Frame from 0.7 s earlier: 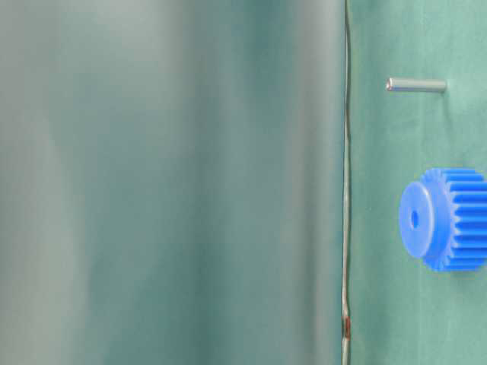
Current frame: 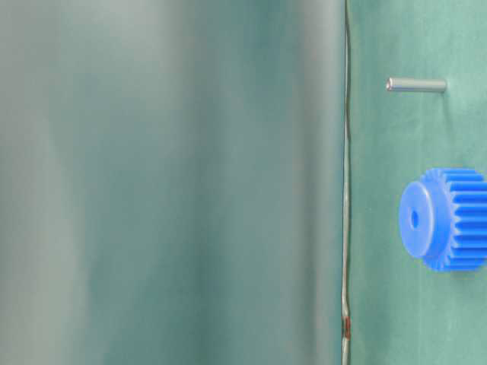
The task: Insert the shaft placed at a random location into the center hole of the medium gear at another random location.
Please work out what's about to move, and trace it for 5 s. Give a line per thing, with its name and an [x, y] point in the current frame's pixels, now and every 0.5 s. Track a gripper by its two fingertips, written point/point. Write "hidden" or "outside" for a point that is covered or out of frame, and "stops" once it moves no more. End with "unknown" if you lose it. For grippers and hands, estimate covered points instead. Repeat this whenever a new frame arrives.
silver metal shaft: [416, 85] [416, 85] [416, 85] [417, 85] [417, 87] [400, 96] [363, 110] [336, 134] [347, 201] [371, 217] [387, 222]
black robot gripper: outside outside [401, 90]/[377, 84] [403, 91]/[382, 85] [395, 93]/[389, 89] [377, 100]/[373, 96] [339, 114]/[336, 110] [311, 138]/[308, 135] [320, 206]/[317, 202] [343, 224]/[340, 219] [360, 230]/[356, 225]

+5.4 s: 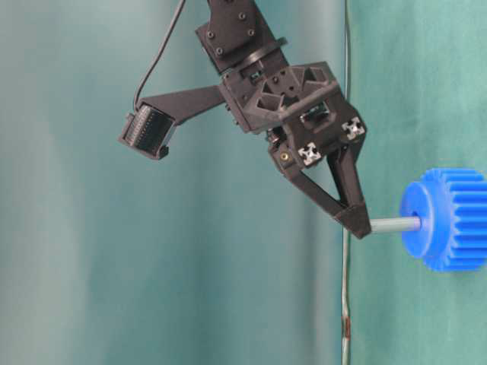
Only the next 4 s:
silver metal shaft: [390, 224] [374, 219] [370, 218] [380, 220] [359, 220] [377, 219] [408, 220] hidden hidden
black robot gripper: [363, 234]/[359, 229] [347, 228]/[343, 222] [342, 227]/[339, 222] [353, 228]/[350, 223] [333, 227]/[330, 222] [352, 227]/[348, 222] [383, 227]/[378, 222] [405, 227]/[399, 223] [409, 227]/[403, 223]

